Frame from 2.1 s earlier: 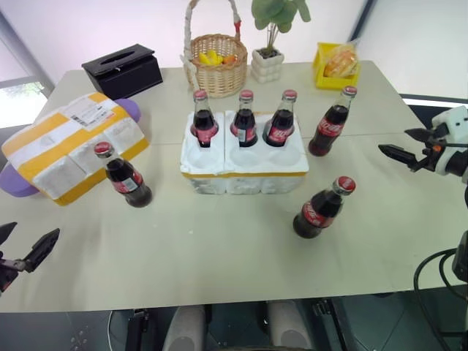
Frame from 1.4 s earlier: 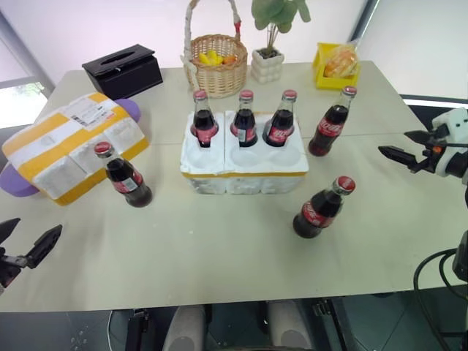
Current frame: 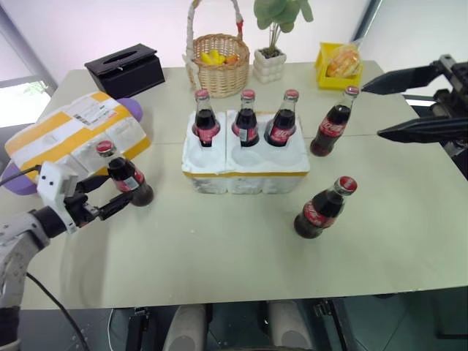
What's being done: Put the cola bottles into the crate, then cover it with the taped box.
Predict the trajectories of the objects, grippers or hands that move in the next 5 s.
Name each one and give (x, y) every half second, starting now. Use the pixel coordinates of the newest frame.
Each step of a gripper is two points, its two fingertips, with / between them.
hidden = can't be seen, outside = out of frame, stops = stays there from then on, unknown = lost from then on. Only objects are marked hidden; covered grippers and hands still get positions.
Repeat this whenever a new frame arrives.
glass cola bottle: (127, 178) (127, 178) (142, 164) (167, 140) (192, 117) (201, 125) (204, 137) (206, 148) stops
left gripper: (137, 192)/(110, 175) (151, 182)/(123, 169) (172, 169)/(145, 154) (196, 150)/(173, 133) (221, 131)/(200, 113) (224, 133)/(205, 112) (219, 138)/(201, 113) (205, 127)/(188, 98) (227, 148)/(217, 116) (245, 164)/(240, 131) (243, 164)/(239, 130)
right gripper: (377, 133)/(361, 89) (376, 132)/(361, 90) (372, 137)/(358, 95) (369, 140)/(359, 100) (365, 143)/(359, 104) (363, 142)/(359, 105) (361, 139)/(360, 104) (365, 135)/(366, 101) (362, 187)/(370, 155) (352, 228)/(365, 200) (319, 226)/(335, 202)

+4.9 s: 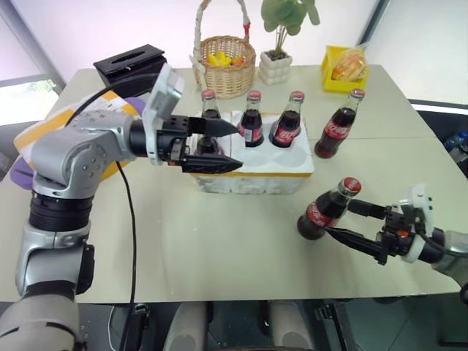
glass cola bottle: (323, 209) (328, 208) (351, 169) (313, 104) (261, 129) (252, 144) (249, 146) stops
glass cola bottle: (335, 125) (335, 125) (335, 125) (335, 125) (335, 125) (335, 125) (335, 125) (335, 125) (335, 125) (333, 126) (361, 86)
left gripper: (243, 164)/(238, 130) (244, 164)/(239, 129) (232, 175)/(226, 140) (204, 174)/(191, 142) (199, 169)/(182, 137) (201, 165)/(183, 134) (199, 162)/(181, 133) (203, 158)/(185, 129) (203, 156)/(184, 128) (203, 155)/(183, 127) (202, 162)/(182, 133)
right gripper: (323, 228)/(339, 203) (304, 216)/(322, 199) (324, 181)/(344, 166) (287, 126)/(304, 108) (244, 150)/(252, 127) (250, 156)/(260, 130) (322, 156)/(338, 132) (335, 140)/(359, 129) (317, 130)/(341, 121) (316, 128)/(336, 121) (335, 99)/(352, 84)

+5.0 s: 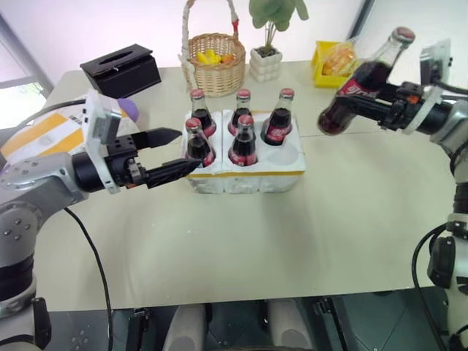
glass cola bottle: (361, 86) (301, 125) (290, 140) (289, 146) stops
white foam box with yellow tape: (78, 146) (78, 146) (78, 146) (78, 146) (78, 146) (78, 146) (78, 146) (78, 146) (75, 136) (69, 72) (181, 24)
left gripper: (202, 162)/(182, 133) (202, 160)/(182, 132) (201, 160)/(181, 132) (176, 170)/(153, 143) (81, 198)/(58, 176) (9, 212)/(4, 197) (45, 191)/(26, 178) (51, 184)/(35, 174) (48, 174)/(33, 165) (13, 107)/(0, 99) (106, 37)/(95, 28)
right gripper: (335, 99)/(352, 84) (281, 142)/(298, 122) (273, 154)/(286, 128) (299, 146)/(310, 116) (353, 130)/(356, 92) (347, 145)/(342, 101) (347, 141)/(342, 95) (347, 137)/(342, 91) (347, 137)/(341, 91) (349, 144)/(348, 106) (368, 148)/(375, 116)

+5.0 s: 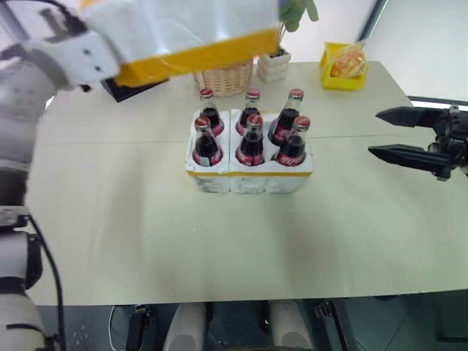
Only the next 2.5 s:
white foam box with yellow tape: (181, 24) (227, 75) (253, 111) (250, 120) stops
left gripper: (106, 37)/(95, 28) (153, 77)/(145, 67) (183, 110)/(177, 99) (183, 124)/(176, 111) (176, 142)/(172, 115) (167, 156)/(165, 124)
right gripper: (368, 148)/(375, 116) (372, 143)/(382, 111) (373, 144)/(384, 113) (363, 167)/(372, 139) (354, 170)/(364, 143) (351, 168)/(361, 142)

